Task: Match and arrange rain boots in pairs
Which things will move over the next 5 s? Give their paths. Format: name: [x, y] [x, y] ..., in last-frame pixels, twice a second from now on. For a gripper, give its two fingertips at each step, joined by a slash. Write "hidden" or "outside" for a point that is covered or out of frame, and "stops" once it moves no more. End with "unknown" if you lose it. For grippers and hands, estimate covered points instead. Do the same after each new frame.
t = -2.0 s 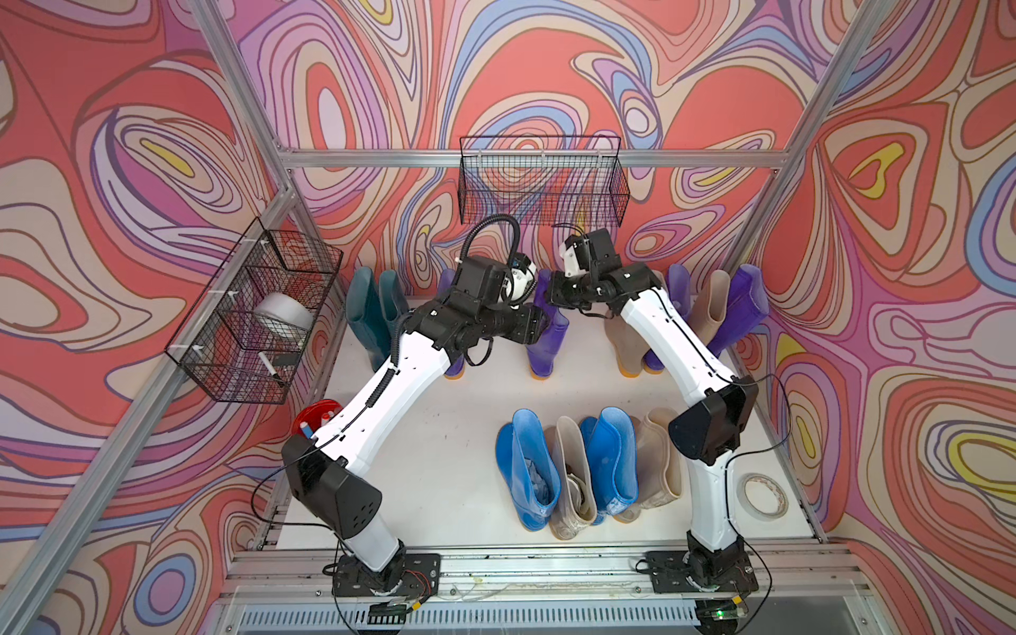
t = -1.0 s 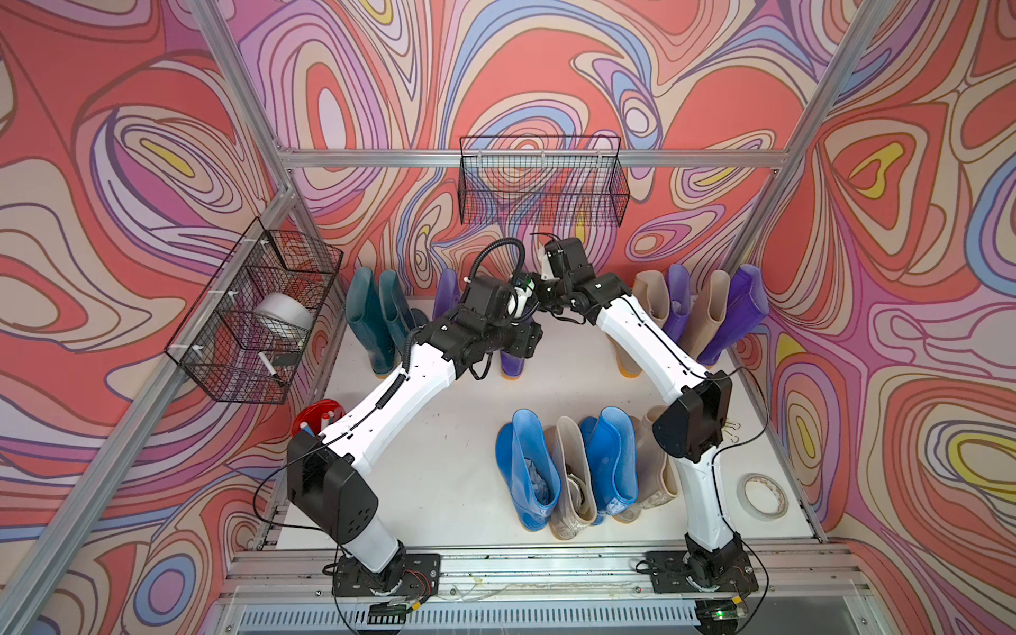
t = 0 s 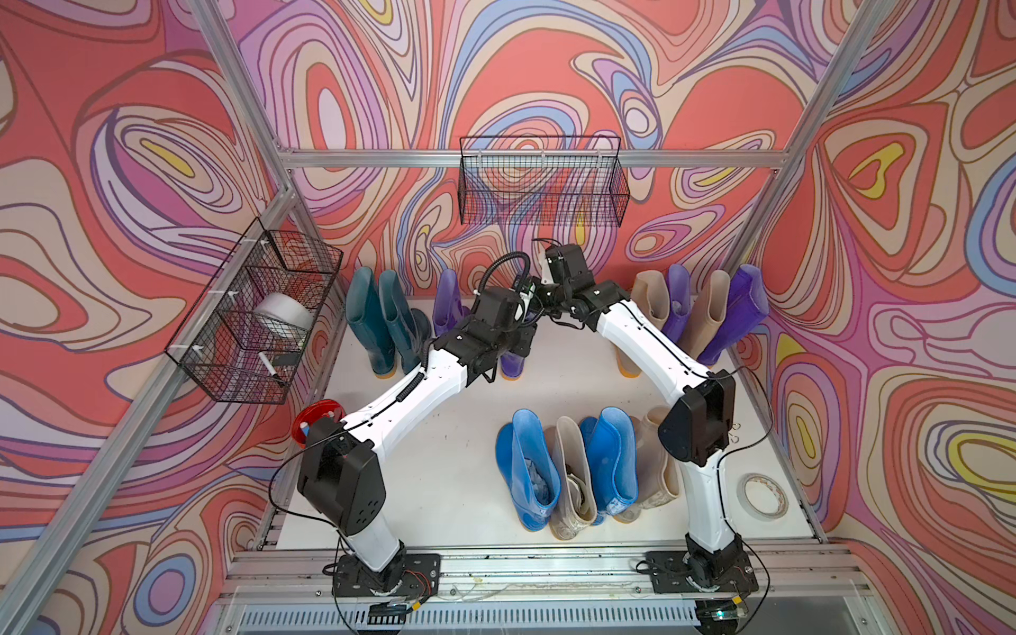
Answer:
purple rain boot: [511, 327] [514, 329] [508, 327] [500, 332] [496, 337] [493, 339] [492, 340] [492, 340] [488, 338] [483, 335] [480, 332]
robot's left gripper: [525, 324]/[526, 324] [513, 311]/[514, 312] [489, 298]/[491, 299] [471, 314]/[472, 314] [459, 324]/[463, 325] [468, 294]/[493, 301] [482, 288]/[508, 298] [483, 312]/[504, 321] [484, 314]/[485, 315] [471, 309]/[473, 310] [474, 306]/[475, 306]
robot's right gripper: [518, 297]/[519, 297] [528, 264]/[541, 271] [564, 278]/[577, 284] [567, 294]/[581, 300] [554, 294]/[565, 297] [561, 309]/[573, 312] [569, 312]/[583, 316] [573, 314]/[587, 318] [576, 314]/[590, 319] stops

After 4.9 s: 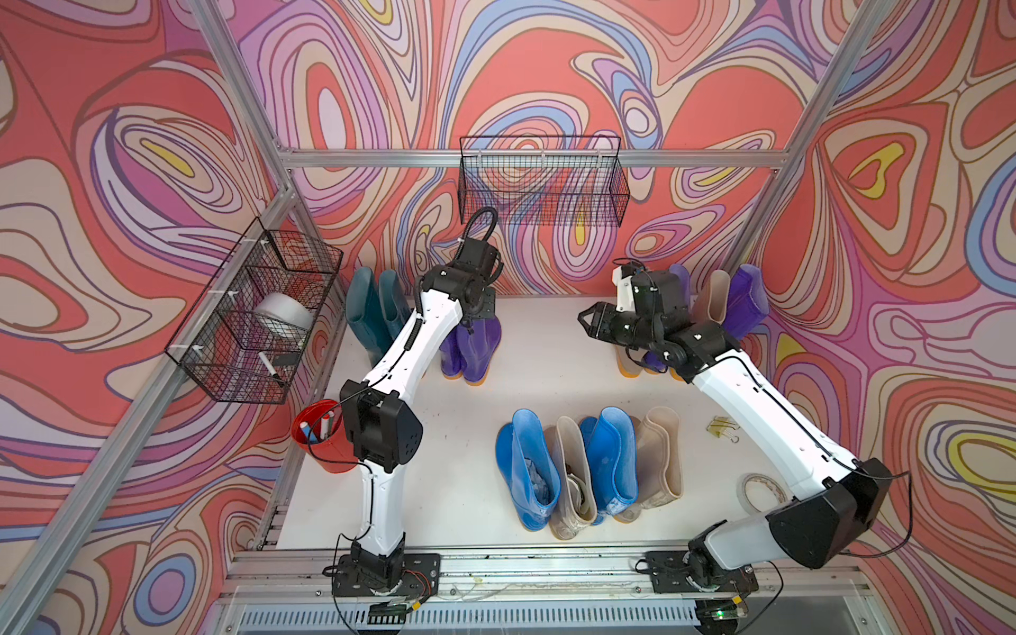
robot's left gripper: [473, 307]/[474, 307] [478, 302]/[479, 302] [474, 296]/[489, 296] [476, 294]/[498, 292] [471, 276]/[496, 275] [483, 295]/[508, 296] [489, 326]/[514, 328] [487, 339]/[511, 341] stops
robot's right gripper: [580, 316]/[595, 321] [580, 318]/[595, 322] [580, 319]/[595, 323] [580, 319]/[595, 323] [587, 312]/[604, 316] [629, 284]/[652, 289] [637, 284]/[669, 287] [646, 285]/[678, 288] [641, 285]/[672, 287] stops

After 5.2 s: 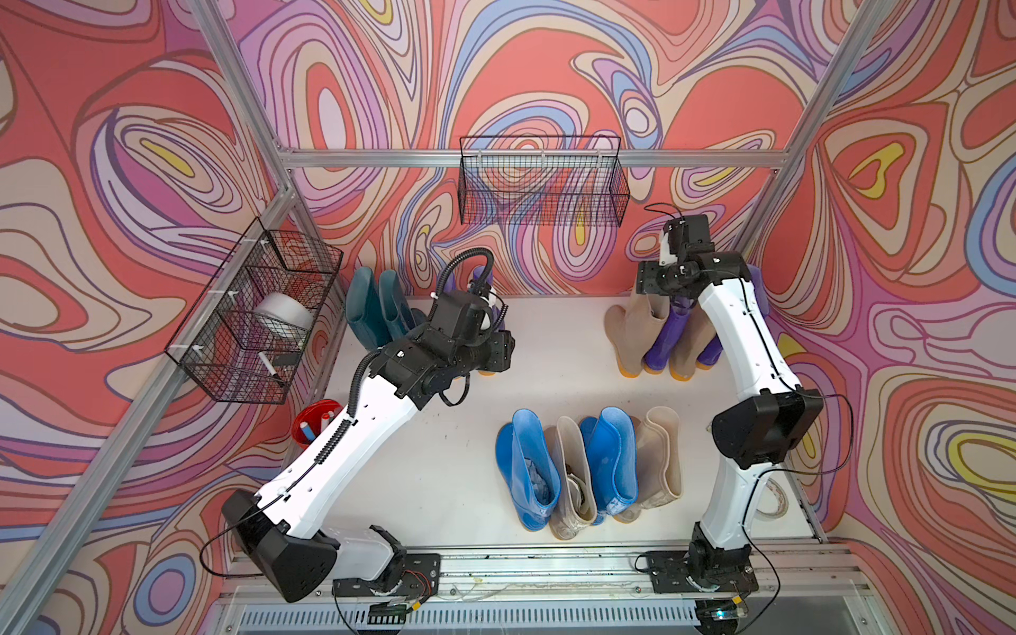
beige rain boot: [637, 327] [637, 327] [635, 327] [619, 325] [576, 322] [554, 321] [542, 318] [536, 317] stops
robot's left gripper: [490, 341]/[514, 343] [490, 341]/[514, 343] [489, 342]/[513, 344] [475, 340]/[500, 343] [464, 352]/[489, 356] [457, 367]/[483, 370] stops
robot's right gripper: [639, 281]/[670, 283] [637, 290]/[666, 292] [644, 292]/[649, 292] [631, 284]/[633, 284] [587, 285]/[589, 285] [559, 285]/[561, 286] [542, 283]/[544, 283] [539, 280]/[541, 281] [533, 282]/[535, 282] [532, 281]/[535, 281] [529, 265]/[544, 268]

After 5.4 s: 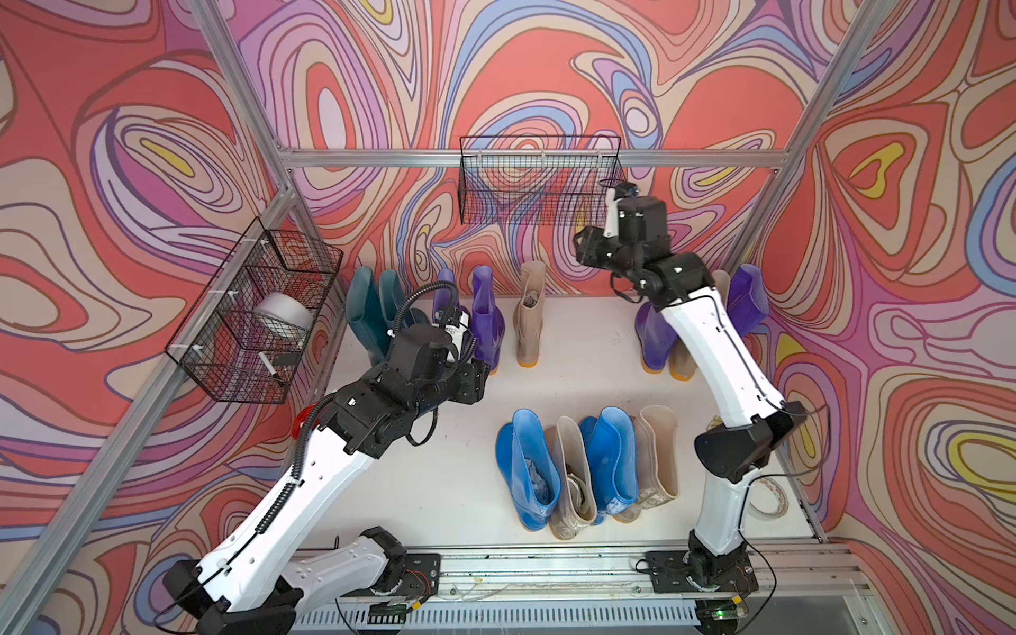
beige rain boot: [698, 325] [698, 325] [698, 325] [698, 325] [698, 325] [698, 327] [697, 331] [700, 324] [711, 300] [657, 292] [622, 303]
purple rain boot: [664, 321] [664, 321] [664, 321] [664, 321] [664, 321] [664, 321] [655, 321] [629, 327] [595, 344] stops
robot's left gripper: [461, 363]/[489, 367] [489, 346]/[516, 351] [493, 354]/[518, 357] [493, 355]/[518, 358] [493, 356]/[518, 359] [493, 356]/[518, 359] [493, 356]/[518, 359] [491, 360]/[515, 363] [489, 360]/[514, 363] [517, 343]/[543, 349] [570, 300]/[593, 312]
robot's right gripper: [576, 238]/[595, 242] [685, 261]/[712, 268] [697, 284]/[731, 294] [698, 290]/[731, 301] [695, 307]/[723, 317] [696, 309]/[720, 318] [707, 311]/[709, 312] [722, 300]/[724, 301] [729, 270]/[731, 271] [674, 259]/[675, 259] [634, 264]/[636, 264]

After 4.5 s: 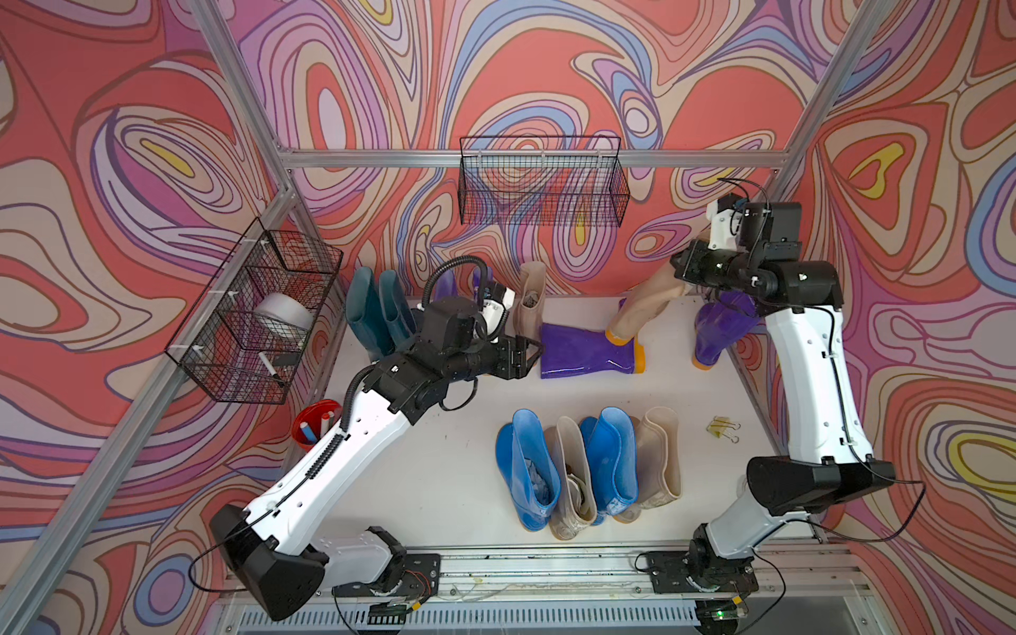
beige rain boot: [657, 292] [622, 303] [596, 297] [589, 302] [591, 305] [604, 310] [613, 318] [612, 307] [602, 296] [599, 291] [595, 291]
robot's left gripper: [517, 342]/[543, 348] [570, 300]/[593, 312] [587, 293]/[610, 317] [591, 287]/[608, 305] [602, 284]/[602, 284] [608, 281]/[609, 282] [609, 292]/[609, 293] [607, 277]/[608, 278] [602, 267]/[602, 268] [597, 260]/[599, 260] [595, 256]/[596, 257]
robot's right gripper: [674, 259]/[675, 259] [634, 264]/[636, 264] [606, 260]/[608, 261] [594, 262]/[596, 263] [598, 258]/[599, 259] [607, 244]/[621, 252] [665, 208]/[688, 223] [675, 256]/[698, 271] [659, 311]/[679, 323] [640, 336]/[650, 341] [619, 353]/[626, 356]

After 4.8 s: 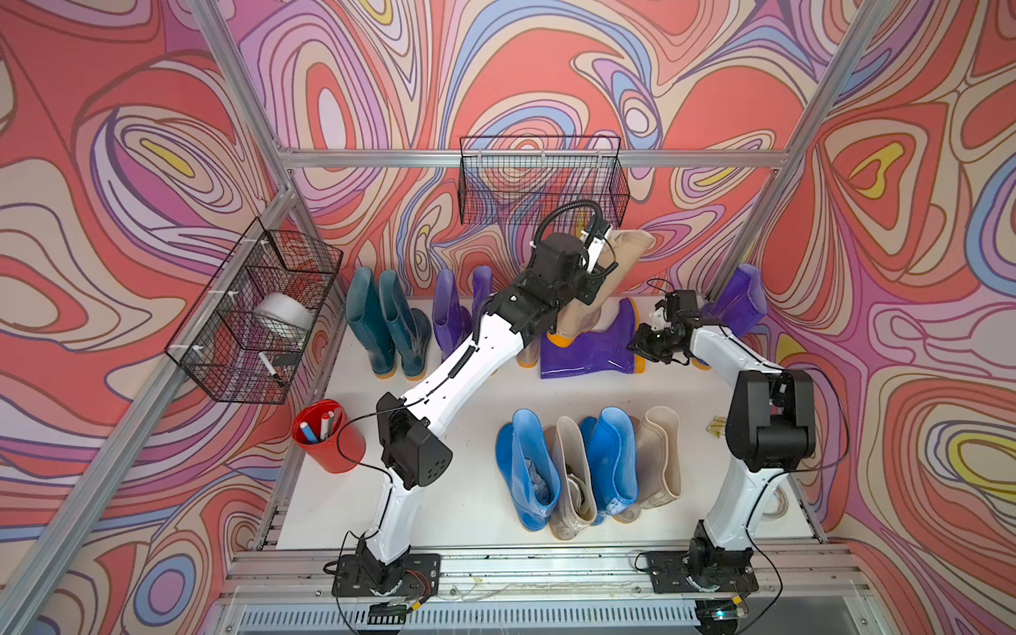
purple rain boot: [595, 344] [595, 344] [598, 346] [609, 353] [614, 358] [611, 358] [608, 357] [608, 357] [607, 354] [612, 341] [623, 331]
robot's left gripper: [596, 258]/[597, 259] [594, 258]/[595, 259] [593, 262]/[594, 263] [591, 261]/[592, 261] [589, 258]/[590, 259] [588, 258]/[590, 259] [587, 265]/[588, 266] [587, 265]/[588, 266] [586, 265]/[588, 265] [584, 260]/[585, 260] [582, 244]/[583, 244]
robot's right gripper: [627, 347]/[634, 350] [617, 350]/[623, 353] [626, 349]/[632, 353] [643, 350]/[650, 354] [642, 338]/[651, 343] [611, 366]/[627, 374] [611, 372]/[630, 387] [612, 376]/[629, 392] [612, 369]/[618, 377] [616, 351]/[617, 353] [632, 341]/[632, 343]

